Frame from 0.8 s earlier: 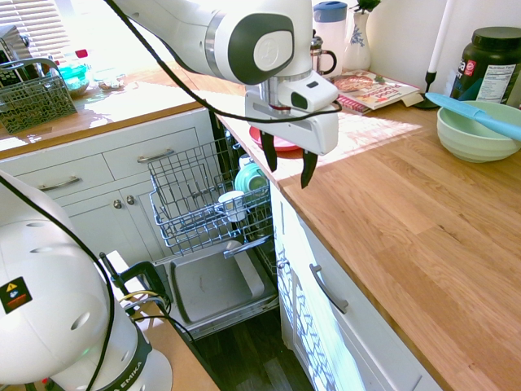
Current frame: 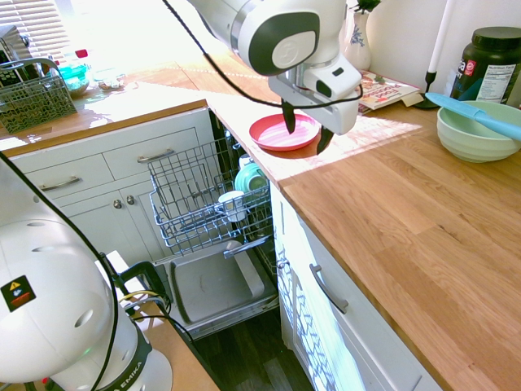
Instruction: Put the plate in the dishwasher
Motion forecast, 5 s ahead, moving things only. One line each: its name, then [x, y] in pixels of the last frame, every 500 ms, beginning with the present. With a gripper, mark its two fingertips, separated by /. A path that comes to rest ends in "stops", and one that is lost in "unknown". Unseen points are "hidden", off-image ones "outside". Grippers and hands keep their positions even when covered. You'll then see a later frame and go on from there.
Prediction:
red plate: [284, 132] [284, 132] [284, 132] [282, 131] [278, 130] [272, 130] [254, 112] [222, 104] [197, 128] [199, 161] [198, 177]
robot gripper: [291, 134]/[317, 154] [292, 129]/[317, 148] [289, 129]/[313, 147] [287, 134]/[306, 148] [292, 138]/[301, 145] [294, 138]/[298, 142] [278, 108]/[281, 112] [239, 85]/[242, 87] [201, 102]/[205, 101] [195, 136]/[199, 135] [193, 152]/[197, 151]

